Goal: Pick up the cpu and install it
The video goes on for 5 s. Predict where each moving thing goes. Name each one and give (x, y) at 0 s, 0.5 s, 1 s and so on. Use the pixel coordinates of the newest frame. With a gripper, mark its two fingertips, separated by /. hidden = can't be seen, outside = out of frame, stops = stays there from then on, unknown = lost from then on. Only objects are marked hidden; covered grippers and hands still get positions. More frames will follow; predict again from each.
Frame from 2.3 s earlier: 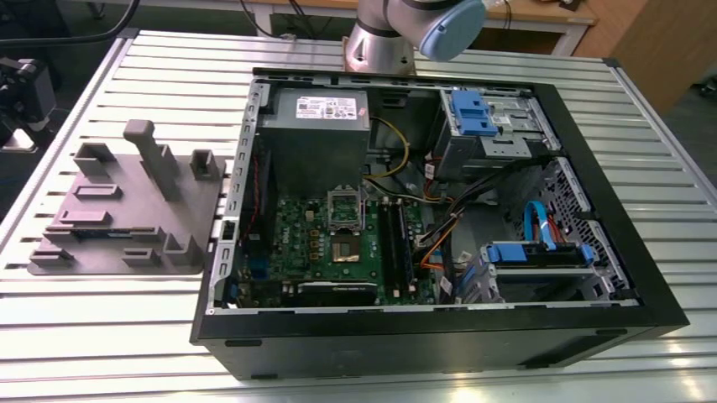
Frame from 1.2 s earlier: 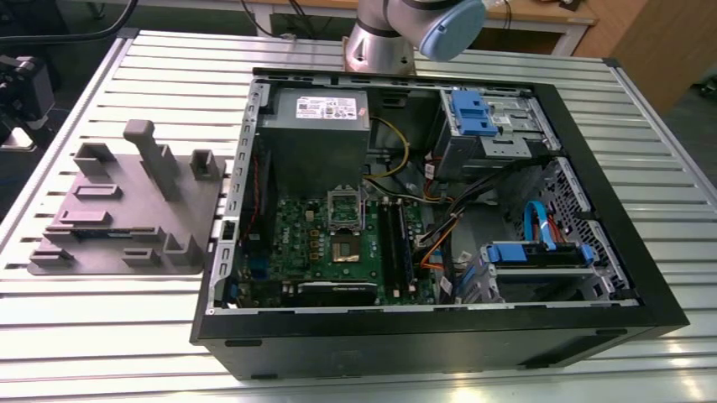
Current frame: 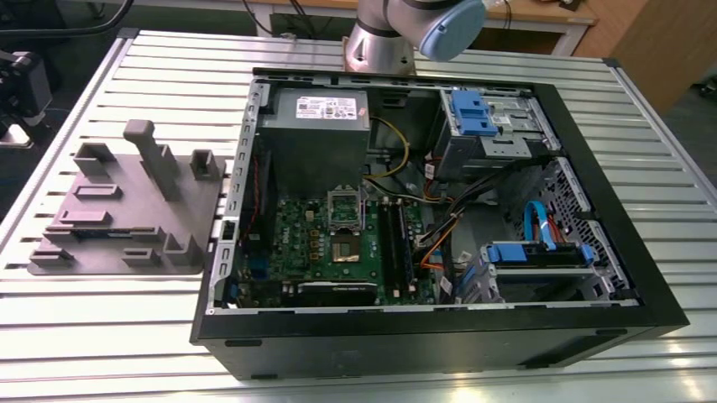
small square CPU chip: (13, 146) (13, 145) (13, 144) (12, 143) (9, 139) (7, 137) (6, 135) (4, 134) (3, 132) (2, 129) (0, 125)
gripper: (47, 150)/(13, 150) (46, 149)/(11, 148) (45, 148)/(11, 148) (45, 148)/(11, 147) (45, 148)/(11, 147) (40, 142)/(5, 142) (39, 141)/(4, 140) (39, 141)/(4, 140) (37, 139)/(2, 139) (34, 135)/outside (30, 131)/outside

